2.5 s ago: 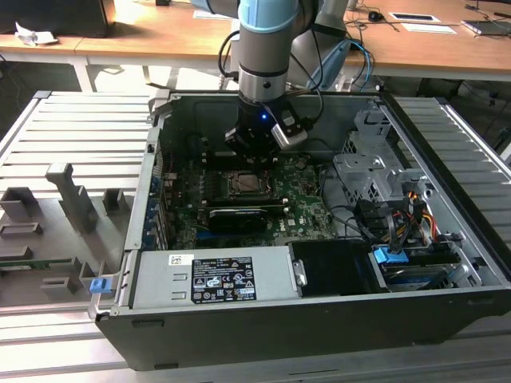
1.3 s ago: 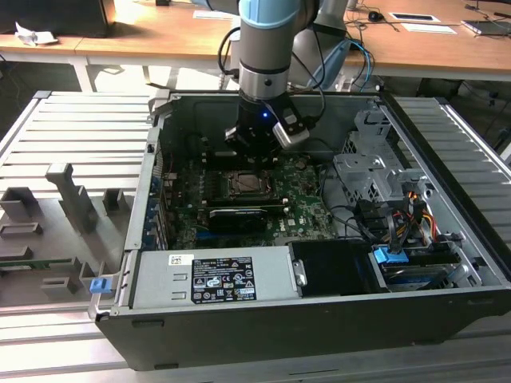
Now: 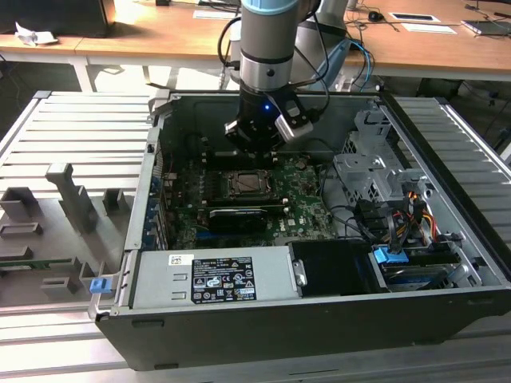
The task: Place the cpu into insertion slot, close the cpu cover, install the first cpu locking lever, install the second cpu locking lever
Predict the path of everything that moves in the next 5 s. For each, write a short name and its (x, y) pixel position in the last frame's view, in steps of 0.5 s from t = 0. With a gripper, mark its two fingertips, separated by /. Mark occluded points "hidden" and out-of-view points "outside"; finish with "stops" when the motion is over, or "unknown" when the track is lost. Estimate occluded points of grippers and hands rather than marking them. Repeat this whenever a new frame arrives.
gripper: (258, 167)/(258, 167) (258, 171)/(258, 171) (259, 172)/(258, 172) (259, 174)/(259, 174) (259, 176)/(259, 176) (259, 177)/(259, 177) (259, 179)/(259, 179) (259, 183)/(259, 183) stops

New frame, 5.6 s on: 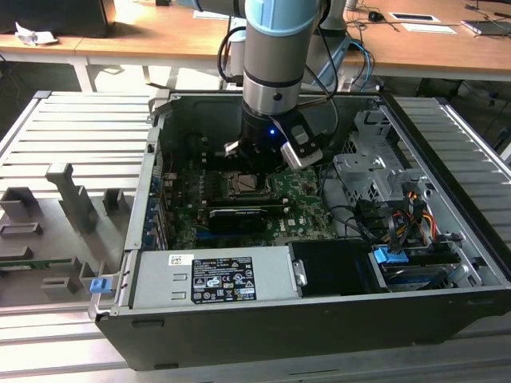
gripper: (260, 188)/(260, 188) (259, 188)/(259, 188) (258, 188)/(258, 188) (257, 188)/(257, 189) (256, 189)/(255, 189) (255, 189)/(255, 189) (254, 189)/(254, 189) (253, 189)/(253, 189) (251, 190)/(250, 190) stops

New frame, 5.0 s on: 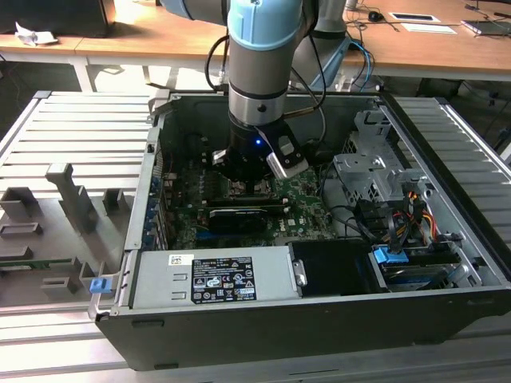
gripper: (249, 194)/(249, 194) (249, 194)/(248, 194) (246, 192)/(246, 192) (246, 193)/(246, 193) (246, 193)/(245, 193) (243, 194)/(243, 194) (241, 195)/(241, 195) (239, 197)/(239, 197) (239, 194)/(238, 194) stops

